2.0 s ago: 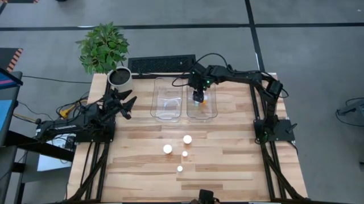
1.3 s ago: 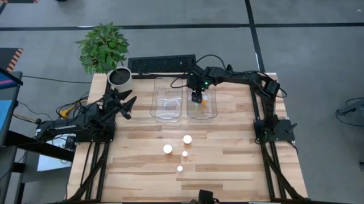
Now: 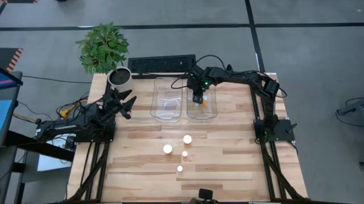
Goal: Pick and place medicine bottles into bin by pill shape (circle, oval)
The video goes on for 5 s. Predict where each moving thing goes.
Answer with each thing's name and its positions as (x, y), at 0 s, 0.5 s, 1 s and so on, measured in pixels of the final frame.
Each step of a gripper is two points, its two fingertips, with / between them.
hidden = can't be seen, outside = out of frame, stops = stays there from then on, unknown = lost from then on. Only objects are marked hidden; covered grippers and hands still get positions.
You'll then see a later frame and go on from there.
robot's right gripper: (193, 95)/(194, 91) (194, 92)/(195, 89) (191, 81)/(192, 77) (177, 80)/(177, 76) (169, 91)/(170, 86) (169, 95)/(169, 91) (169, 97)/(169, 93) (170, 98)/(171, 94) (171, 98)/(171, 94) (174, 100)/(174, 96) (172, 102)/(172, 98)

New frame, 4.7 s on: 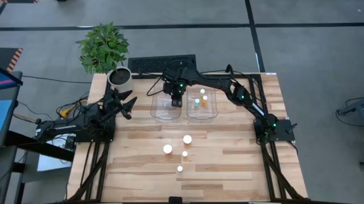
robot's right gripper: (174, 100)/(174, 96) (171, 103)/(171, 99) (167, 105)/(167, 101) (166, 107)/(166, 103) (167, 108)/(167, 104) (167, 109)/(167, 103) (170, 109)/(170, 104) (172, 111)/(172, 105) (173, 105)/(172, 98) (188, 124)/(188, 115) (187, 138)/(187, 128)

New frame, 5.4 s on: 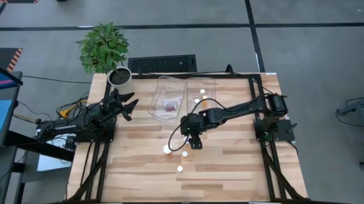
large orange medicine bottle: (187, 140) (187, 140) (187, 140) (187, 140) (187, 140) (186, 136) (178, 104) (171, 88) (168, 90) (169, 92) (169, 93)
robot's right gripper: (188, 141)/(187, 130) (187, 144)/(186, 133) (187, 145)/(185, 134) (187, 145)/(186, 134) (187, 143)/(186, 135) (185, 139)/(185, 131) (176, 109)/(175, 100) (168, 88)/(169, 80) (167, 93)/(168, 86) (167, 94)/(169, 88) (168, 95)/(170, 89)

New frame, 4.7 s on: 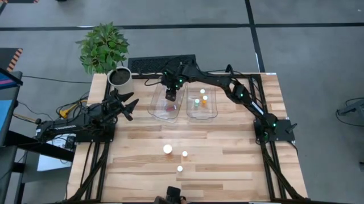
robot's right gripper: (167, 95)/(169, 89) (168, 95)/(170, 89) (168, 90)/(169, 81) (192, 120)/(194, 110) (171, 149)/(170, 138) (168, 152)/(165, 140) (167, 154)/(164, 141) (166, 157)/(163, 145) (167, 157)/(163, 145) (167, 157)/(164, 145) (167, 159)/(163, 148)

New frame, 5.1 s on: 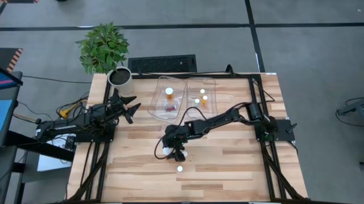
large orange medicine bottle: (167, 151) (167, 150) (167, 136) (168, 102) (163, 95) (163, 97) (163, 99) stops
robot's right gripper: (167, 159)/(163, 148) (166, 155)/(164, 148) (167, 145)/(164, 137) (167, 102)/(167, 94) (158, 96)/(160, 89) (158, 101)/(160, 94) (159, 101)/(161, 95) stops

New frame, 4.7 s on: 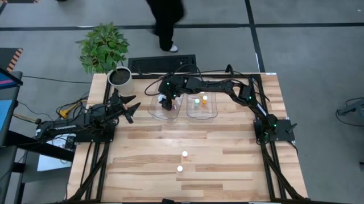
small orange medicine bottle: (185, 154) (185, 154) (185, 154) (185, 154) (185, 154) (185, 154) (185, 154) (184, 158) (179, 162) (176, 161) (176, 161)
robot's right gripper: (159, 102)/(161, 96) (160, 103)/(162, 96) (161, 105)/(163, 98) (161, 106)/(163, 97) (165, 102)/(166, 92) (193, 127)/(194, 116) (184, 148)/(185, 137) (182, 157)/(182, 145) (182, 154)/(181, 142) (181, 158)/(178, 146) (183, 158)/(177, 148)

